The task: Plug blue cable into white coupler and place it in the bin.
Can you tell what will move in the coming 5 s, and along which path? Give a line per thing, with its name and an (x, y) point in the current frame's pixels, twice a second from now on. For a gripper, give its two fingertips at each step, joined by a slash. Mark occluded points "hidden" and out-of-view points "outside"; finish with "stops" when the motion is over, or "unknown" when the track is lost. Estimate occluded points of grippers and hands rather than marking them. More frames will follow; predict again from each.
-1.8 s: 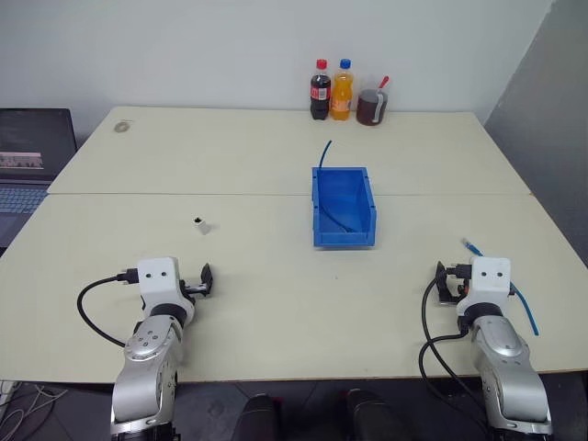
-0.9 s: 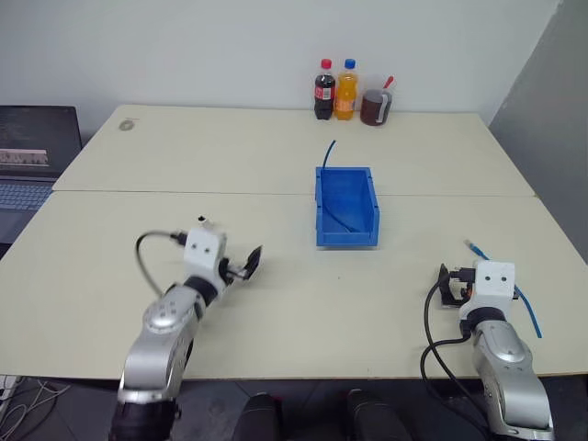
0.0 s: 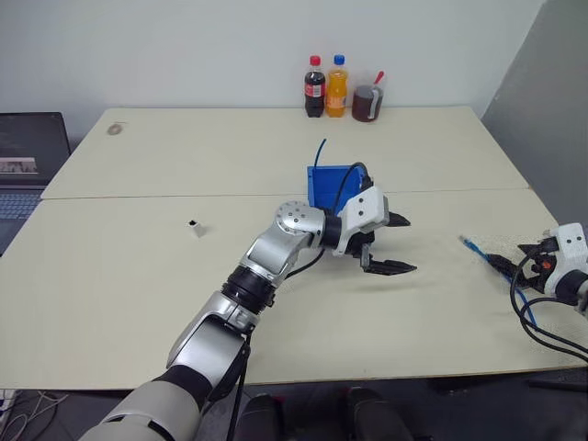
blue ethernet cable: (507, 282) (507, 282) (502, 275) (426, 281) (350, 287) (327, 292) (325, 291) (324, 291) (324, 291) (324, 291) (329, 286)
left gripper: (411, 223)/(417, 267) (414, 220)/(423, 266) (413, 221)/(422, 266) (333, 267)/(349, 308) (254, 312)/(277, 350) (219, 317)/(256, 344) (248, 270)/(265, 305) (265, 260)/(268, 296) (270, 267)/(270, 297) (273, 276)/(272, 299) (278, 282)/(277, 294)
right gripper: (483, 255)/(517, 245) (471, 266)/(498, 253) (478, 263)/(488, 257) (403, 273)/(409, 268) (327, 284)/(330, 279) (306, 293)/(307, 281) (325, 293)/(332, 270) (334, 285)/(347, 260) (341, 286)/(355, 261) (348, 289)/(362, 264) (350, 291)/(365, 266)

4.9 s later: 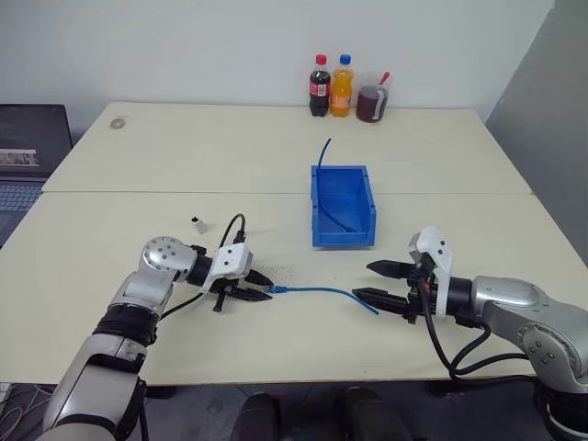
blue ethernet cable: (324, 291) (362, 250) (392, 221) (395, 225) (398, 222) (401, 221) (404, 212) (408, 199) (421, 196) (429, 195) (431, 197)
left gripper: (274, 285)/(273, 298) (303, 265)/(304, 274) (325, 253)/(328, 259) (327, 262)/(329, 268) (329, 261)/(331, 267) (314, 257)/(320, 269) (254, 252)/(278, 266) (169, 251)/(216, 257) (178, 227)/(213, 239) (195, 216)/(220, 230) (201, 217)/(216, 226)
right gripper: (352, 291)/(367, 266) (341, 287)/(354, 267) (332, 282)/(342, 266) (326, 273)/(334, 262) (330, 261)/(333, 256) (333, 256)/(336, 252) (338, 241)/(341, 237) (345, 221)/(347, 218) (355, 217)/(358, 214) (361, 217)/(364, 213) (362, 217)/(365, 214)

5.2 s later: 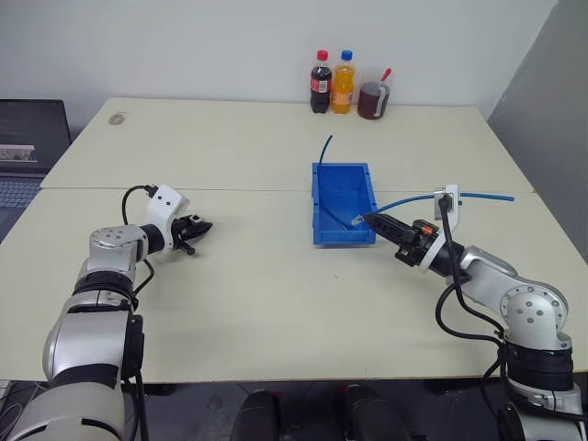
blue ethernet cable: (431, 198) (411, 199) (380, 219) (357, 229) (350, 232) (343, 232) (335, 230) (335, 232) (339, 232) (381, 190) (394, 149)
small white coupler: (198, 222) (266, 258) (303, 277) (311, 277) (311, 277) (310, 277) (311, 277) (309, 280) (310, 282) (328, 253) (350, 200)
left gripper: (201, 218)/(212, 224) (276, 258)/(279, 269) (316, 279)/(315, 291) (321, 279)/(322, 291) (322, 278)/(323, 290) (321, 278)/(322, 290) (321, 279)/(322, 291) (319, 281)/(321, 294) (320, 278)/(325, 297) (295, 254)/(302, 293) (293, 223)/(317, 255)
right gripper: (362, 218)/(365, 214) (349, 235)/(352, 230) (328, 264)/(331, 259) (314, 270)/(316, 263) (312, 271)/(313, 264) (309, 271)/(311, 264) (308, 275)/(310, 267) (306, 277)/(308, 270) (308, 276)/(310, 269) (332, 245)/(334, 241) (356, 174)/(359, 170)

